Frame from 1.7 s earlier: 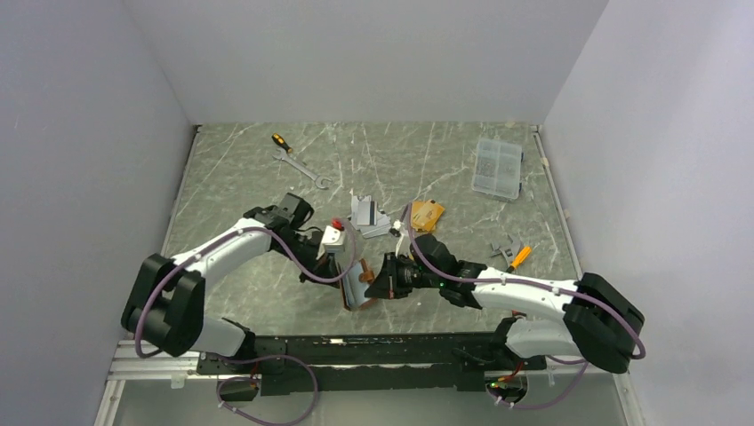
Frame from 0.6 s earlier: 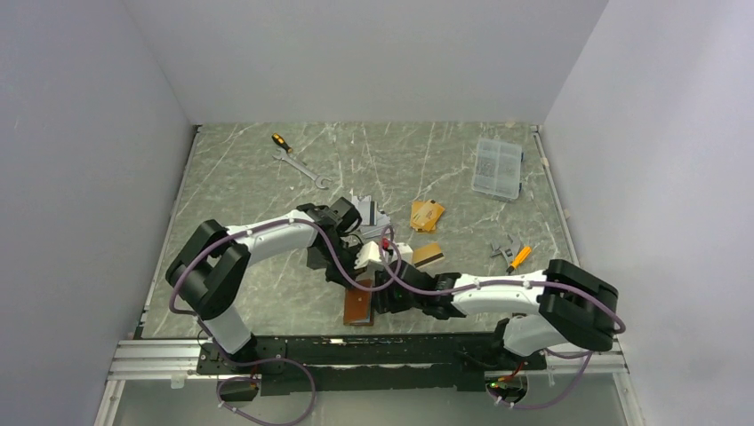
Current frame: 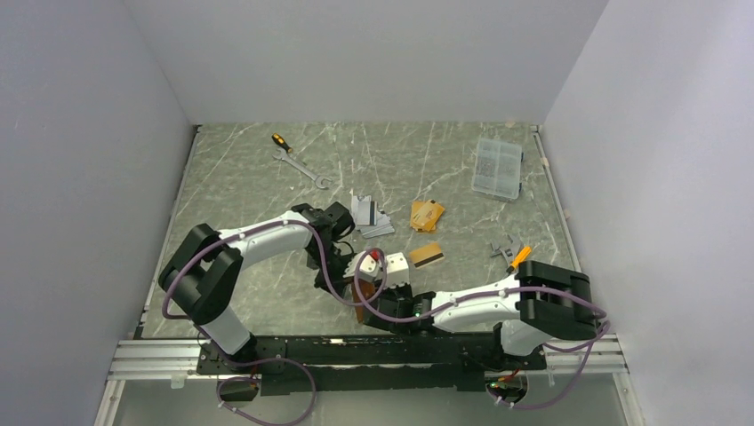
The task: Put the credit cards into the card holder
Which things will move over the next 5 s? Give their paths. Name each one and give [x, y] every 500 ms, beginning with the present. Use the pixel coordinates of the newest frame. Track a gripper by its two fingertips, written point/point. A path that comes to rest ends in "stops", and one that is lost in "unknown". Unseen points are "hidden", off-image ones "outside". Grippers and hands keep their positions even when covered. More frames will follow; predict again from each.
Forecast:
robot's left gripper: [343, 298]/[343, 298] [337, 297]/[337, 297] [357, 265]/[357, 265] [350, 272]/[350, 272] [350, 277]/[350, 277] [348, 279]/[348, 279] [347, 281]/[347, 281] [340, 271]/[340, 272] [349, 280]/[346, 291] [358, 283]/[355, 292] [368, 280]/[367, 287]
robot's right gripper: [383, 298]/[394, 294] [383, 298]/[394, 293] [372, 320]/[384, 306] [368, 323]/[381, 305] [371, 305]/[372, 304] [386, 286]/[387, 285] [375, 292]/[382, 288] [369, 310]/[378, 300] [374, 297]/[375, 297] [388, 288]/[391, 287] [393, 286]/[403, 285]

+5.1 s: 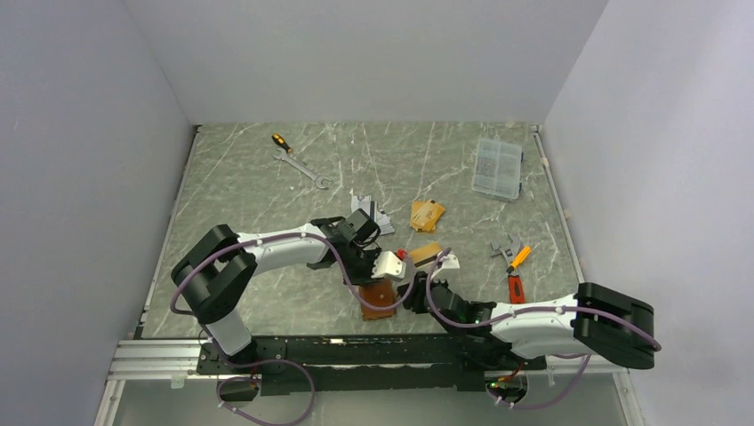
robot's left gripper: [370, 282]/[369, 287] [371, 282]/[370, 286] [366, 278]/[365, 284] [333, 220]/[337, 255] [262, 166]/[286, 196] [337, 242]/[341, 277] [365, 282]/[356, 317] [374, 289]/[365, 316] [373, 297]/[366, 314] stops
robot's right gripper: [399, 286]/[409, 286] [404, 280]/[414, 282] [409, 280]/[419, 282] [405, 261]/[425, 266] [399, 273]/[419, 276] [394, 283]/[408, 285] [400, 287]/[405, 288] [407, 285]/[407, 285] [402, 283]/[402, 284] [388, 289]/[389, 289] [386, 291]/[387, 291]

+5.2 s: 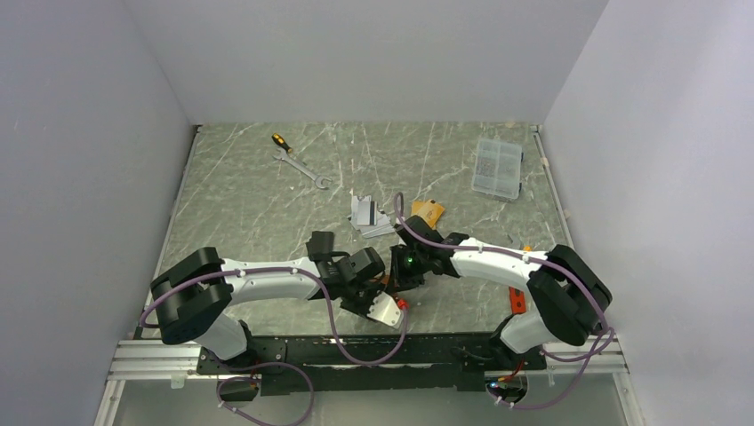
robot's right gripper: [388, 290]/[388, 290] [396, 287]/[396, 287] [405, 283]/[407, 283] [404, 284]/[410, 284] [403, 285]/[403, 285] [400, 282]/[400, 282] [390, 289]/[390, 289] [386, 295]/[386, 295] stops

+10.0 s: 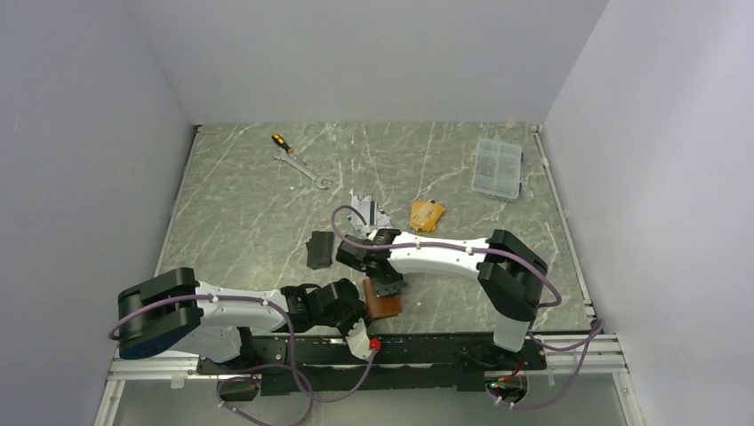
robot's left gripper: [365, 304]/[363, 306] [365, 303]/[363, 305] [364, 302]/[363, 304] [364, 302]/[363, 303] [364, 302]/[363, 303] [363, 301]/[362, 302] [361, 297]/[360, 299] [350, 296]/[349, 298] [329, 281]/[328, 283] [328, 287]/[328, 289] [339, 292]/[338, 295]
robot's right gripper: [392, 293]/[393, 293] [388, 293]/[389, 293] [386, 294]/[387, 294] [386, 293]/[387, 293] [386, 293]/[387, 293] [386, 295]/[386, 295] [387, 297]/[387, 297] [386, 298]/[387, 297] [388, 301]/[389, 301] [379, 293]/[387, 292] [376, 279]/[387, 278]

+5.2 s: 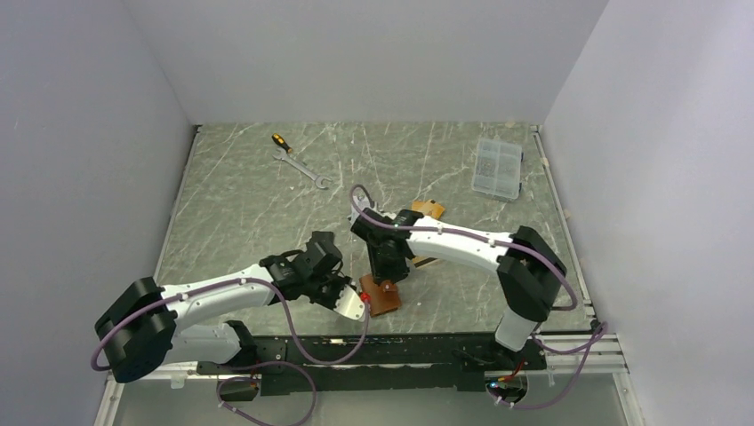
robot's left gripper: [344, 293]/[343, 296] [349, 296]/[348, 299] [349, 296]/[348, 298] [349, 295]/[347, 298] [354, 299]/[352, 302] [362, 296]/[360, 300] [362, 297]/[360, 300] [363, 296]/[361, 300] [363, 296]/[361, 300] [363, 296]/[361, 300] [354, 292]/[351, 297]
robot's right gripper: [380, 284]/[392, 282] [381, 286]/[389, 284] [382, 288]/[391, 285] [389, 284]/[390, 284] [395, 281]/[395, 281] [393, 287]/[393, 287] [385, 289]/[385, 289] stops

